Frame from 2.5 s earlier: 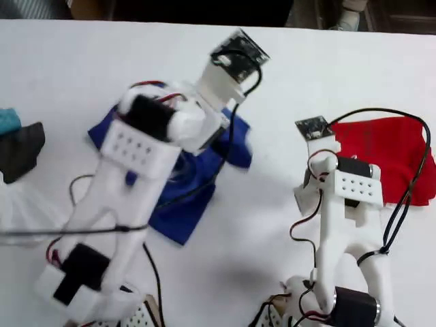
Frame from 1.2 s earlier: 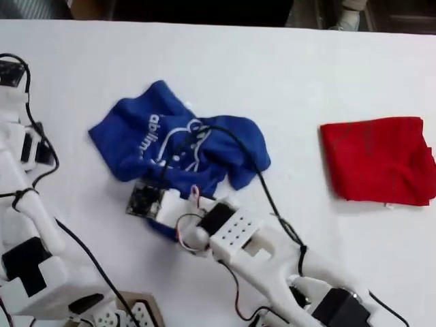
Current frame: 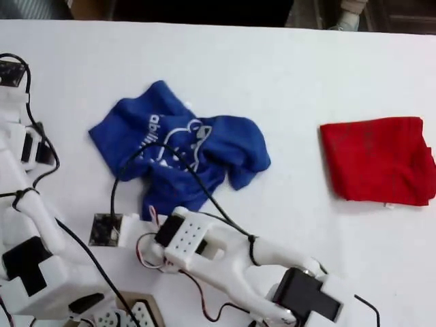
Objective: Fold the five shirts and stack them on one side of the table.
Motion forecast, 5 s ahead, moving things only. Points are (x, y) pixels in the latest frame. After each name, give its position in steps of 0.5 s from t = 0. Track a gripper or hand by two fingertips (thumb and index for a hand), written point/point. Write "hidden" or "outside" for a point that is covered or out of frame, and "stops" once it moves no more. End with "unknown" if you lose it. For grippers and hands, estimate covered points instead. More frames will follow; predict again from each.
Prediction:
blue shirt with white print: (177, 153) (177, 149) (177, 146) (191, 140) (205, 137) (207, 138) (208, 139) (208, 139) (209, 140) (207, 139) (204, 131)
left gripper: (52, 162)/(35, 162) (53, 162)/(37, 162) (55, 162)/(39, 162) (90, 164)/(71, 162) (123, 152)/(104, 149) (134, 141)/(116, 138) (139, 138)/(121, 135) (137, 138)/(124, 136) (136, 138)/(128, 137) (129, 130)/(124, 129) (111, 107)/(106, 107)
right gripper: (166, 236)/(169, 232) (191, 211)/(195, 207) (217, 186)/(221, 182) (268, 155)/(272, 152) (301, 142)/(305, 140) (301, 146)/(306, 143) (296, 149)/(301, 146) (296, 149)/(301, 146) (295, 150)/(300, 147) (292, 147)/(297, 144) (293, 129)/(298, 127)

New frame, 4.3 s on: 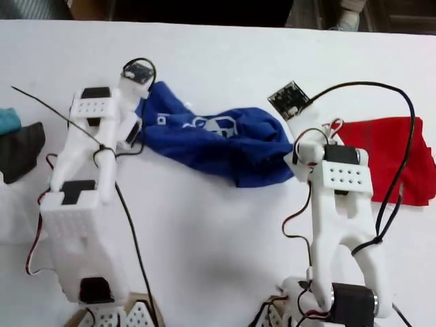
blue shirt with white print: (209, 140) (203, 137) (209, 116) (223, 140) (239, 178) (230, 179) (215, 170) (204, 164) (204, 165) (204, 170) (204, 174)
left gripper: (135, 138)/(130, 138) (121, 117)/(115, 117) (92, 89)/(87, 90) (75, 99)/(69, 101) (61, 119)/(55, 121) (69, 115)/(63, 117) (81, 105)/(76, 107) (94, 97)/(89, 99) (107, 99)/(101, 100) (105, 110)/(100, 110) (104, 120)/(98, 120)
right gripper: (295, 150)/(300, 147) (288, 143)/(293, 140) (311, 94)/(317, 92) (355, 97)/(361, 96) (401, 115)/(409, 115) (377, 99)/(384, 98) (334, 73)/(341, 72) (297, 57)/(303, 55) (287, 75)/(292, 73) (283, 88)/(289, 86) (280, 101)/(285, 99)

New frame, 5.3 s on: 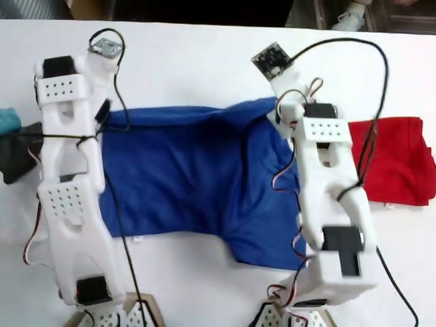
blue shirt with white print: (204, 177) (206, 184) (209, 190) (211, 194) stops
left gripper: (103, 127)/(97, 127) (105, 163)/(99, 163) (107, 199)/(101, 199) (111, 223)/(105, 223) (112, 227)/(106, 227) (112, 231)/(106, 230) (119, 234)/(105, 230) (122, 208)/(103, 202) (124, 173)/(102, 167) (124, 163)/(107, 159) (124, 160)/(114, 157)
right gripper: (278, 109)/(283, 107) (286, 150)/(291, 148) (293, 191)/(298, 188) (295, 222)/(300, 220) (293, 235)/(298, 233) (292, 239)/(299, 234) (290, 241)/(305, 231) (294, 210)/(311, 201) (299, 170)/(316, 165) (292, 158)/(306, 155) (282, 154)/(292, 152)
hand on the right: (395, 2)/(403, 5) (379, 8)/(385, 13) (364, 14)/(366, 21) (364, 20)/(367, 27) (365, 23)/(366, 29) (391, 7)/(393, 12) outside outside outside outside outside

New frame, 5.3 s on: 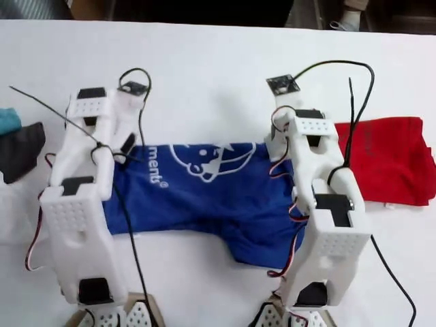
blue shirt with white print: (210, 196) (207, 187) (206, 182) (206, 182) (206, 182) (205, 185) (204, 186) stops
left gripper: (124, 157)/(118, 156) (119, 143)/(113, 142) (120, 149)/(110, 146) (130, 184)/(111, 175) (133, 194)/(111, 185) stops
right gripper: (276, 151)/(283, 150) (278, 147)/(285, 146) (273, 162)/(282, 159) (257, 203)/(271, 197) (250, 227)/(263, 220) (247, 222)/(255, 218) (241, 225)/(252, 218) (235, 228)/(247, 222) (231, 227)/(238, 222) (229, 229)/(236, 224) (222, 240)/(229, 236)

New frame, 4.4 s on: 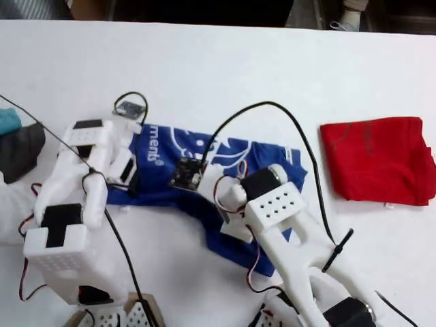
blue shirt with white print: (204, 186) (202, 188) (201, 188) (200, 189) (200, 189) (202, 186) (199, 180) (197, 174) (195, 174) (187, 172) (187, 172)
left gripper: (133, 194)/(110, 186) (133, 194)/(110, 186) (130, 188)/(108, 180) (119, 155)/(97, 149) (138, 170)/(123, 161) (127, 173)/(112, 163) (121, 155)/(110, 149) (115, 147)/(106, 144) (102, 175)/(95, 170) (93, 169)/(85, 165) (102, 164)/(95, 160)
right gripper: (231, 225)/(238, 221) (221, 244)/(228, 239) (230, 223)/(238, 218) (253, 189)/(266, 183) (270, 167)/(285, 163) (288, 155)/(296, 154) (284, 142)/(294, 141) (276, 147)/(288, 144) (258, 205)/(271, 200) (271, 204)/(278, 201) (270, 181)/(277, 177)

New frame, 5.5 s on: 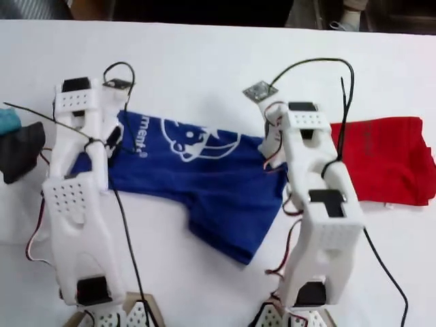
left gripper: (112, 159)/(104, 155) (112, 152)/(105, 149) (113, 146)/(106, 143) (113, 141)/(106, 138) (113, 141)/(106, 138) (107, 140)/(101, 138) (111, 133)/(99, 131) (119, 142)/(101, 137) (123, 157)/(102, 149) (129, 161)/(107, 152) (148, 166)/(128, 157)
right gripper: (269, 157)/(276, 154) (261, 152)/(268, 149) (252, 146)/(260, 143) (247, 153)/(256, 149) (256, 204)/(268, 199) (265, 212)/(275, 207) (272, 210)/(284, 205) (262, 227)/(275, 220) (256, 243)/(268, 234) (251, 252)/(263, 243) (267, 248)/(280, 240)

